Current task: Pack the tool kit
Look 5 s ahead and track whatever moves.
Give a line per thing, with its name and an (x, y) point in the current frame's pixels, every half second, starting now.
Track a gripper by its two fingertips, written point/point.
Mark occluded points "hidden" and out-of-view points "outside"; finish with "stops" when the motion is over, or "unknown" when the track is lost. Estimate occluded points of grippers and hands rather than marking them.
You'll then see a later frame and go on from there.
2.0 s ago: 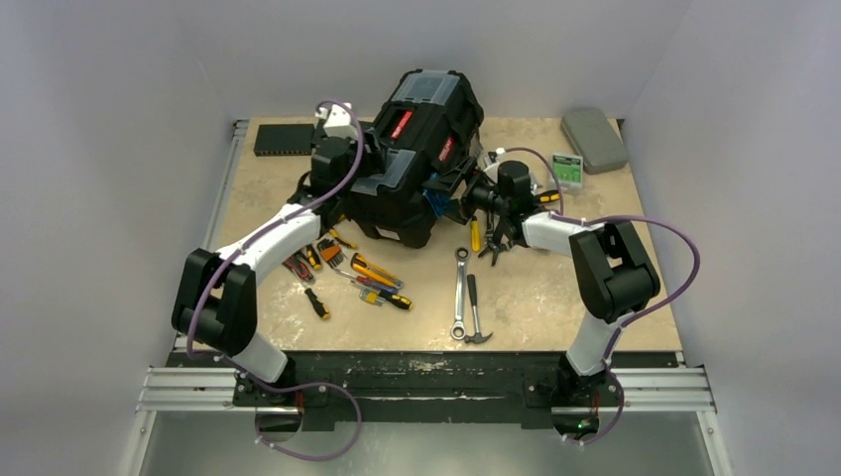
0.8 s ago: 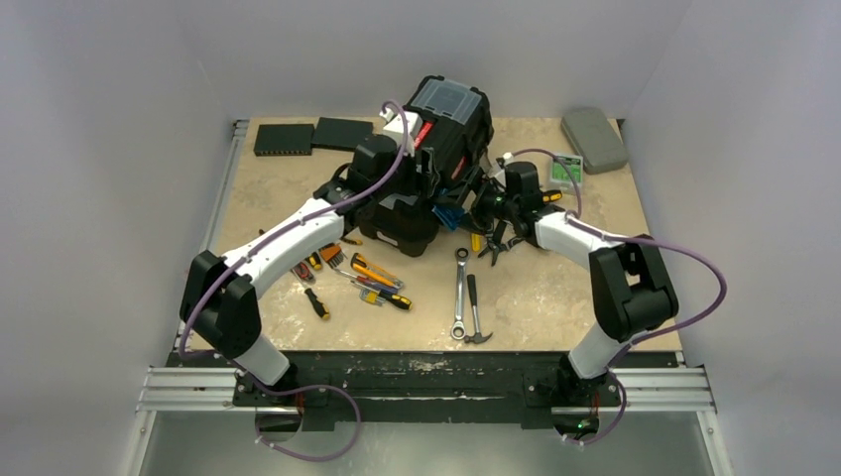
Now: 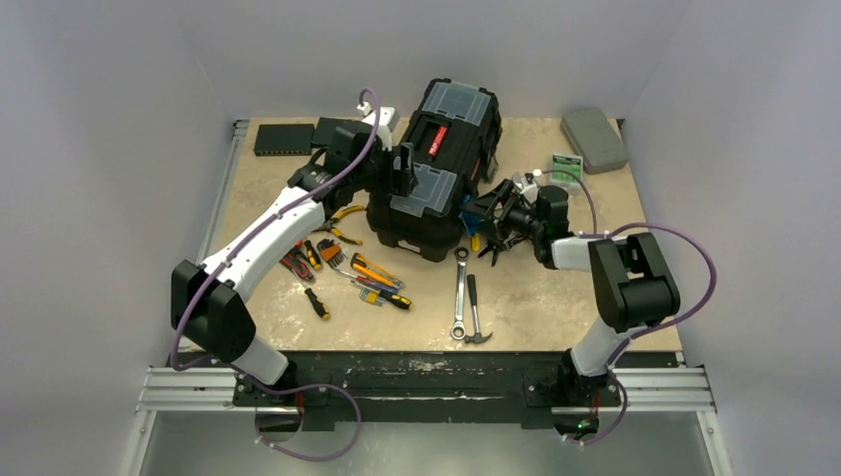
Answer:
robot's left gripper: (386, 177)/(417, 182) (385, 179)/(415, 183) (379, 181)/(410, 186) (377, 184)/(410, 189) (369, 168)/(405, 170) (382, 176)/(415, 175) (380, 171)/(412, 170) (379, 172)/(410, 169) stops
robot's right gripper: (460, 207)/(470, 225) (472, 207)/(470, 227) (485, 208)/(493, 227) (502, 218)/(508, 222) (485, 241)/(487, 242) (470, 232)/(471, 233) (464, 194)/(465, 195) (483, 229)/(484, 230) (468, 233)/(469, 234) (459, 215)/(459, 215) (470, 205)/(471, 206)

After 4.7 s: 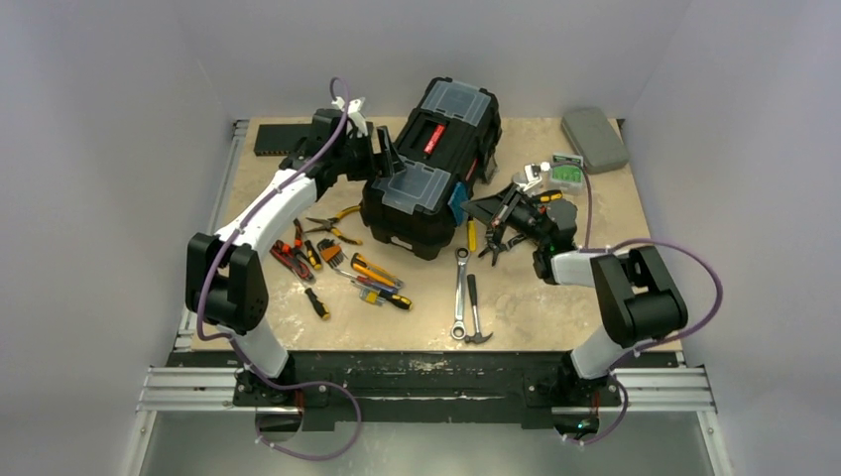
robot's left gripper: (379, 172)/(405, 169) (378, 172)/(405, 170) (377, 173)/(405, 171) (372, 176)/(402, 175) (387, 174)/(419, 177) (405, 179)/(437, 187) (422, 188)/(453, 201) (426, 189)/(455, 201) (432, 189)/(459, 205) (440, 186)/(467, 205) (436, 190)/(461, 208)
robot's right gripper: (461, 203)/(461, 204) (480, 202)/(500, 211) (468, 215)/(483, 230) (470, 226)/(474, 233) (466, 223)/(466, 225) (463, 231)/(463, 233) (450, 216)/(451, 217) (444, 213)/(445, 214) stops

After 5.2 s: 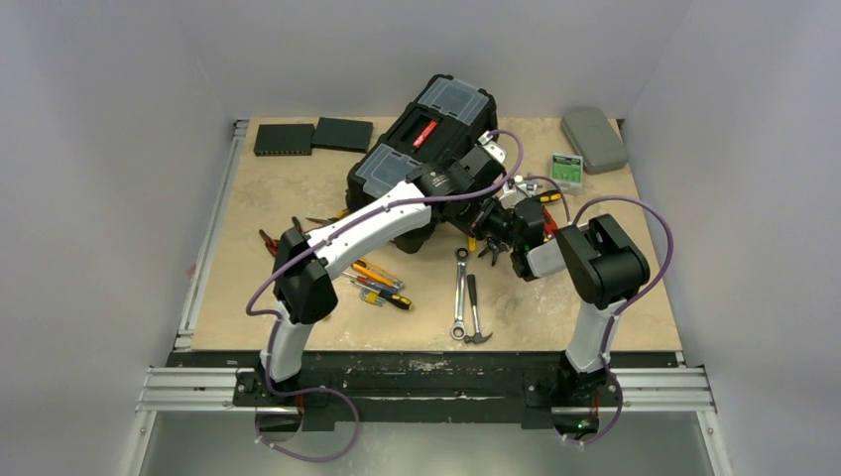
robot's left gripper: (434, 188)/(458, 206) (433, 194)/(459, 210) (443, 212)/(468, 220) (409, 169)/(439, 179) (348, 162)/(380, 156) (365, 154)/(384, 149) (366, 154)/(388, 151) (357, 162)/(379, 156) (366, 168)/(387, 161) (381, 182)/(408, 177) (365, 144)/(397, 140)
robot's right gripper: (443, 213)/(444, 215) (443, 215)/(443, 217) (442, 218)/(443, 219) (441, 216)/(441, 217) (442, 221)/(443, 222) (437, 209)/(438, 210) (431, 205)/(432, 206) (426, 170)/(441, 180) (441, 173)/(452, 186) (461, 171)/(482, 180) (460, 156)/(482, 163)

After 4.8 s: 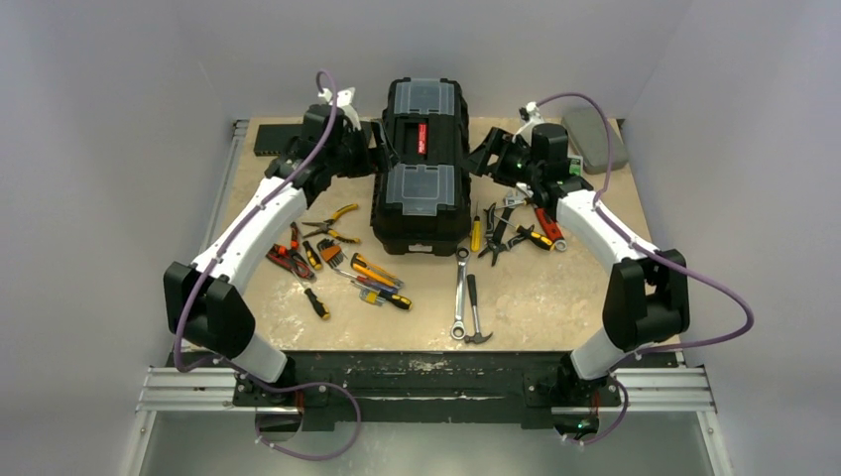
black toolbox: (422, 167) (422, 167) (422, 167) (421, 167) (414, 167) (417, 181) (424, 189) (424, 189) (424, 189) (425, 190) (432, 192)
robot's left gripper: (367, 163)/(399, 159) (375, 139)/(409, 136) (373, 145)/(406, 143) (387, 147)/(407, 142) (379, 149)/(396, 143) (381, 158)/(398, 152) (390, 160)/(395, 157) (380, 165)/(407, 158) (377, 160)/(401, 154) (386, 182)/(406, 175) (399, 183)/(419, 178)
robot's right gripper: (461, 162)/(483, 170) (460, 152)/(483, 160) (464, 150)/(487, 157) (464, 151)/(486, 159) (456, 155)/(475, 165) (457, 169)/(475, 179) (474, 161)/(489, 172) (480, 172)/(496, 183) (448, 138)/(450, 138) (415, 160)/(417, 161) (396, 147)/(425, 158)

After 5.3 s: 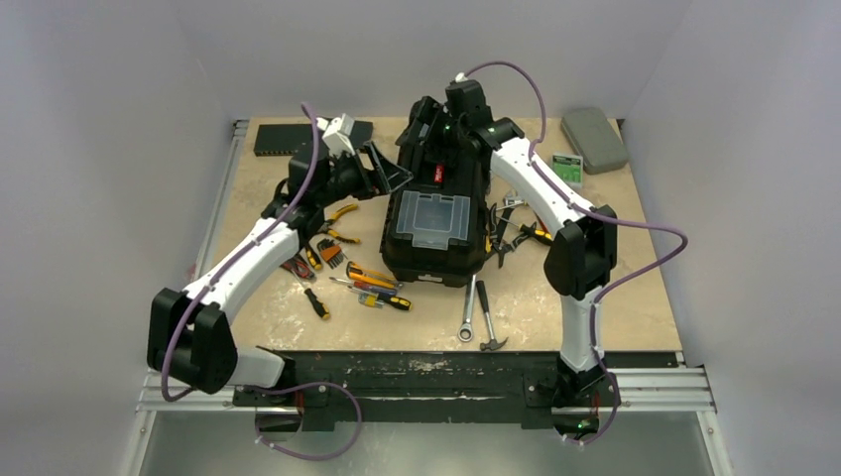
robot's left gripper: (389, 179)/(410, 175) (390, 195)/(409, 190) (390, 199)/(409, 196) (381, 171)/(403, 169) (384, 145)/(406, 138) (419, 159)/(435, 156) (428, 165)/(433, 163) (426, 164)/(431, 162) (417, 165)/(421, 162) (415, 163)/(418, 159) (406, 152)/(408, 148)
robot's right gripper: (397, 143)/(423, 158) (395, 143)/(423, 159) (394, 142)/(416, 158) (406, 136)/(417, 153) (419, 135)/(424, 151) (421, 133)/(425, 151) (416, 131)/(426, 152) (465, 114)/(487, 135) (499, 165)/(521, 181) (493, 179)/(514, 191) (486, 190)/(505, 201)

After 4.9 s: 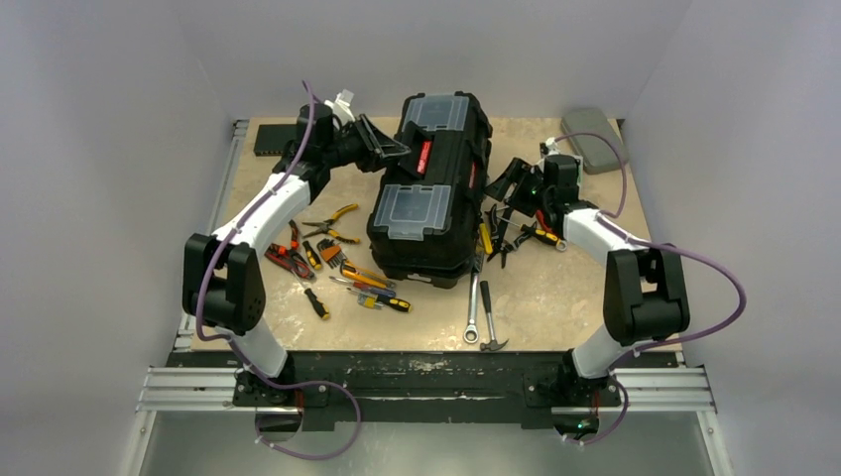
black toolbox: (430, 191) (428, 189) (426, 185) (419, 181) (411, 177) (404, 176) (392, 176) (384, 175) (383, 166) stops
robot's left gripper: (406, 152)/(409, 149) (404, 151)/(407, 147) (395, 147)/(397, 142) (369, 142)/(370, 138) (341, 143)/(341, 139) (323, 146)/(323, 142) (308, 157)/(308, 152) (303, 167)/(304, 163) (305, 159)/(306, 155) (317, 155)/(319, 149) (275, 176)/(278, 160)
robot's right gripper: (486, 190)/(506, 200) (475, 196)/(490, 204) (470, 198)/(476, 201) (470, 197)/(475, 200) (469, 196)/(475, 199) (469, 196)/(475, 199) (469, 196)/(475, 199) (469, 196)/(475, 199) (468, 178)/(474, 181) (477, 171)/(482, 175) (477, 170)/(482, 174)

